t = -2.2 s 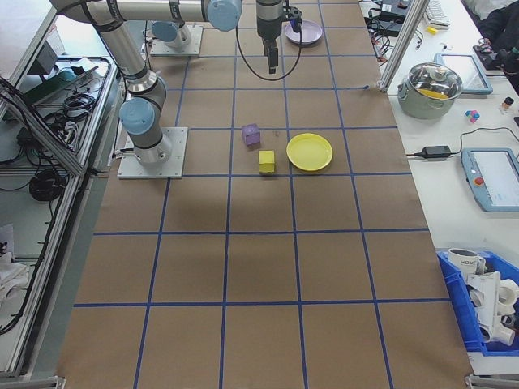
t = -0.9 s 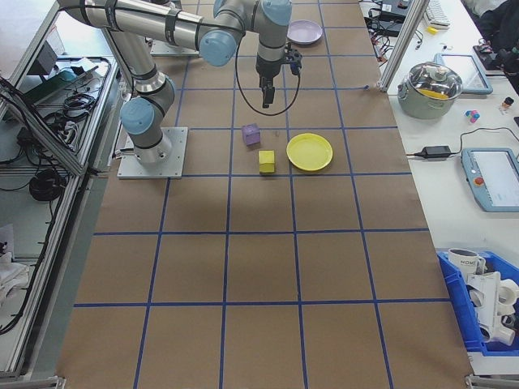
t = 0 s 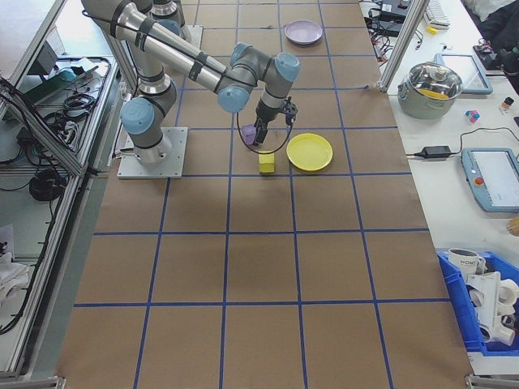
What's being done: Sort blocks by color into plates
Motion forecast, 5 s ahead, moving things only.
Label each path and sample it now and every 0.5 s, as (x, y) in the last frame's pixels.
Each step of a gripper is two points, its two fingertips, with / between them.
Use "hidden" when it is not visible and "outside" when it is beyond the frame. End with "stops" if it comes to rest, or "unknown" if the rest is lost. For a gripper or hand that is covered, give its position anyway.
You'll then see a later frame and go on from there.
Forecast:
yellow block: (267, 161) (267, 161) (267, 161) (267, 161) (272, 158) (288, 149) (299, 146) (307, 147) (308, 151) stops
robot's right gripper: (257, 128)/(256, 145) (263, 140)/(264, 157) (263, 147)/(266, 165) (264, 161)/(264, 163) (268, 163)/(268, 163) (286, 153)/(286, 153) (296, 145)/(296, 145) (302, 139)/(308, 153) (301, 136)/(309, 153) (284, 115)/(293, 131) (256, 117)/(263, 134)

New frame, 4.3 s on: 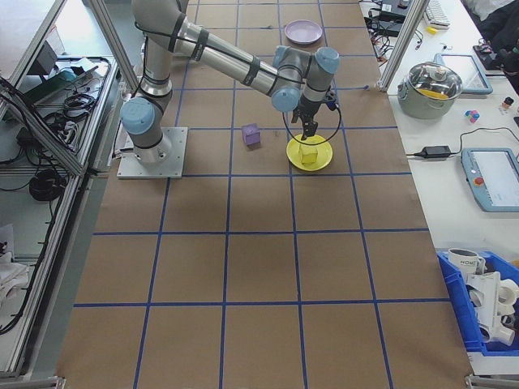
purple block: (251, 135) (251, 135) (251, 135) (251, 134) (252, 133) (253, 132) (261, 117) (266, 98) (265, 82) (265, 66) (265, 64)
robot's right gripper: (295, 124)/(304, 140) (266, 115)/(274, 132) (250, 118)/(256, 136) (247, 120)/(253, 137) (246, 130)/(247, 134) (249, 132)/(249, 132) (259, 120)/(259, 120) (264, 84)/(264, 84) (266, 61)/(266, 61) (262, 55)/(262, 62) (262, 55)/(263, 69)

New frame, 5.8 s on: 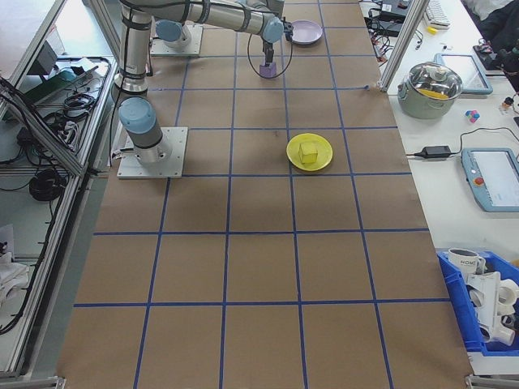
robot's left gripper: outside outside outside outside (285, 19)/(276, 29) (279, 40)/(270, 48) (277, 54)/(269, 62) (275, 57)/(268, 65) (274, 58)/(267, 66) (272, 64)/(267, 70) (270, 68)/(270, 69)
robot's right gripper: (266, 53)/(268, 67) (275, 65)/(282, 79) (280, 73)/(289, 87) (270, 58)/(279, 72) (270, 55)/(278, 69) (274, 55)/(278, 69) stops

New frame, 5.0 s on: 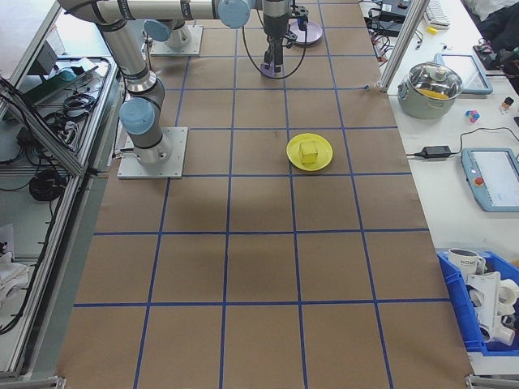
purple block: (268, 69) hidden hidden hidden hidden (300, 31) stops
robot's left gripper: (270, 68)/(270, 69) (272, 65)/(272, 65) (290, 38)/(290, 38) (309, 11)/(309, 11) (311, 6)/(311, 6) (310, 17)/(310, 17) (305, 23)/(305, 25) (304, 21)/(304, 29) (305, 19)/(305, 27) (308, 7)/(309, 16) outside/(306, 5)

